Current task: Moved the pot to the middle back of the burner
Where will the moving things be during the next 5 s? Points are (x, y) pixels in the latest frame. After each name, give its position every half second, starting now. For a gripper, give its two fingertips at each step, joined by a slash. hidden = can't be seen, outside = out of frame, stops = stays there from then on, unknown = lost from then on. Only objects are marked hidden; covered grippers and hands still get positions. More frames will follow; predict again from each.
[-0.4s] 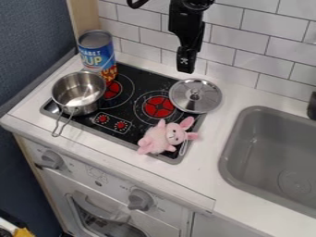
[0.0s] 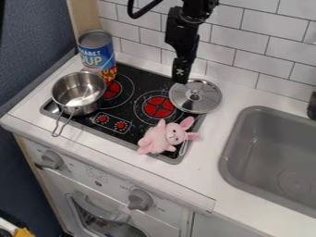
silver pot with wire handle: (78, 94) (78, 94) (78, 94) (78, 94) (78, 94) (78, 94) (78, 94) (81, 94) (98, 83) (118, 71) (136, 73)
black robot gripper: (179, 83)/(184, 75) (147, 82)/(150, 74) (114, 81)/(117, 72) (93, 91)/(94, 80) (89, 109)/(89, 95) (88, 118)/(87, 104) (88, 119)/(87, 108) (91, 116)/(91, 110) (105, 108)/(105, 101) (125, 97)/(124, 90) (142, 97)/(141, 90)

